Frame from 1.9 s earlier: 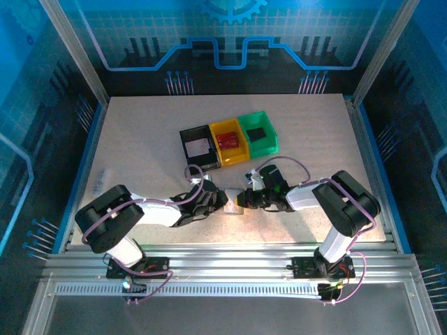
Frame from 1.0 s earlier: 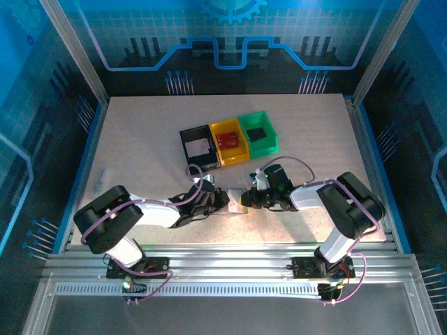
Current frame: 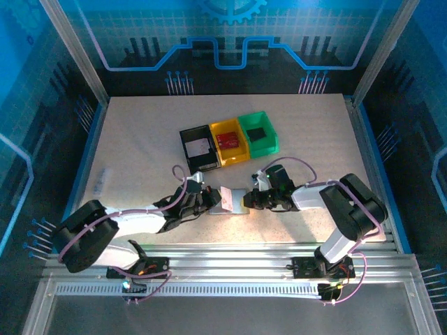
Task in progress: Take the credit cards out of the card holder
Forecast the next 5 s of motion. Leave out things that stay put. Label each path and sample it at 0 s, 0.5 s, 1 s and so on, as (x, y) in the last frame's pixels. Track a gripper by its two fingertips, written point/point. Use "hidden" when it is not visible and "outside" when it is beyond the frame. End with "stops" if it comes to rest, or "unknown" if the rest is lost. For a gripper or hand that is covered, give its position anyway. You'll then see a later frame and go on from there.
pale pink credit card: (226, 199) (223, 202) (223, 200) (224, 198) (225, 196) (227, 198) (223, 208) (221, 218) (220, 224) (220, 226) (218, 218)
robot's left gripper: (220, 194)/(220, 194) (216, 198)/(216, 198) (217, 196)/(217, 196) (217, 195)/(217, 195) (217, 195)/(217, 195) (207, 197)/(213, 192) (202, 196)/(210, 191) (209, 211)/(216, 208) (213, 219)/(218, 218) (214, 222)/(215, 222) (213, 219)/(213, 219)
robot's right gripper: (242, 203)/(242, 203) (239, 200)/(244, 201) (234, 195)/(239, 196) (230, 197)/(233, 198) (227, 198)/(228, 198) (229, 198)/(229, 198) (225, 208)/(225, 208) (224, 220)/(224, 220) (222, 221)/(222, 221) (222, 225)/(222, 225) (231, 212)/(230, 208)

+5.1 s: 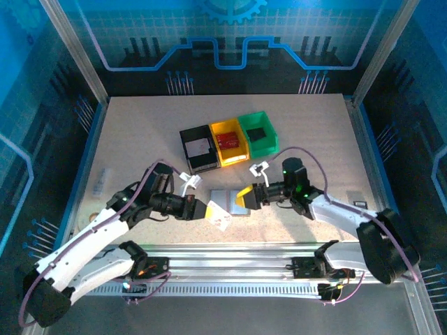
pale pink credit card: (218, 216) (200, 186) (191, 156) (198, 143) (198, 145) stops
robot's left gripper: (211, 214)/(211, 214) (197, 186)/(197, 186) (189, 158)/(189, 158) (197, 141)/(197, 141) (198, 143)/(198, 143) (200, 139)/(200, 139) (200, 140)/(200, 140) (197, 143)/(202, 139) (195, 139)/(202, 134) (189, 133)/(197, 128) (205, 186)/(213, 182)
robot's right gripper: (236, 202)/(237, 197) (251, 184)/(260, 182) (253, 185)/(263, 184) (253, 186)/(263, 184) (251, 188)/(261, 186) (250, 190)/(260, 187) (249, 191)/(259, 188) (249, 192)/(259, 188) (249, 192)/(259, 189) (250, 195)/(259, 191) (246, 197)/(248, 197)

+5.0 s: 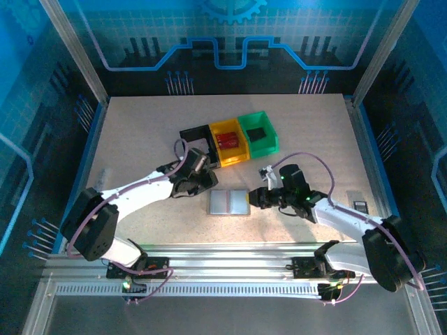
robot's left gripper: (205, 185)/(213, 181) (207, 199)/(216, 194) (210, 201)/(218, 196) (212, 201)/(220, 197) (215, 201)/(223, 196) (231, 191)/(238, 186) (224, 190)/(232, 185) (211, 196)/(220, 192) (209, 199)/(218, 194) stops

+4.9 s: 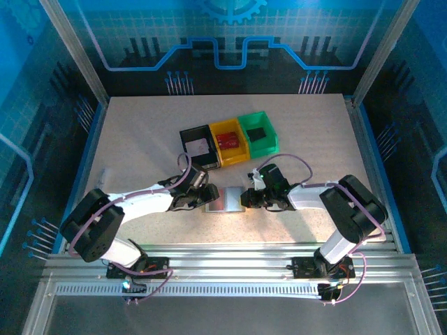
robot's left gripper: (207, 198)/(216, 195) (208, 201)/(217, 197) (209, 201)/(219, 197) (211, 201)/(220, 197) (216, 198)/(225, 195) (211, 200)/(221, 197) (208, 201)/(218, 199) (207, 201)/(217, 199) (207, 202)/(218, 201) (210, 202)/(220, 201) (215, 198)/(225, 196)

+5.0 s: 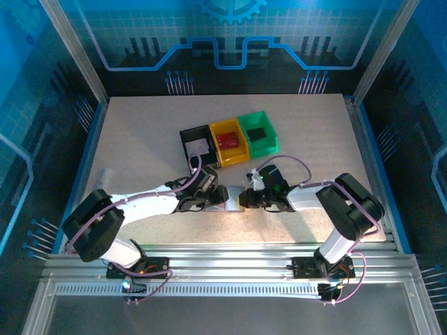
red credit card: (219, 198) (224, 199) (230, 200) (233, 200) (233, 200) (232, 199) (231, 198) (230, 197) (225, 196) stops
robot's left gripper: (215, 198)/(225, 196) (226, 194)/(235, 191) (227, 193)/(236, 190) (222, 195)/(231, 192) (222, 200)/(231, 197) (224, 201)/(232, 198) (226, 198)/(227, 198) (227, 197)/(227, 197) (220, 197)/(220, 197) stops

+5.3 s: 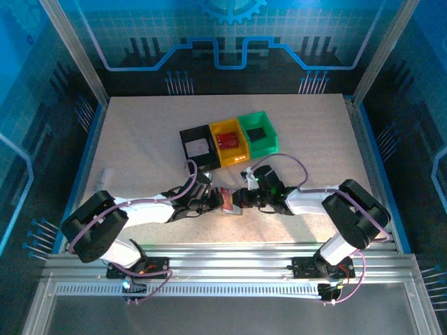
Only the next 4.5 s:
red credit card: (226, 200) (228, 199) (227, 199) (226, 198) (227, 198) (227, 198) (222, 197) stops
robot's left gripper: (223, 200)/(223, 200) (223, 200)/(223, 200) (223, 199)/(223, 199) (221, 199)/(221, 199) (222, 199)/(222, 199) (222, 200)/(222, 200) (216, 198)/(216, 198) stops

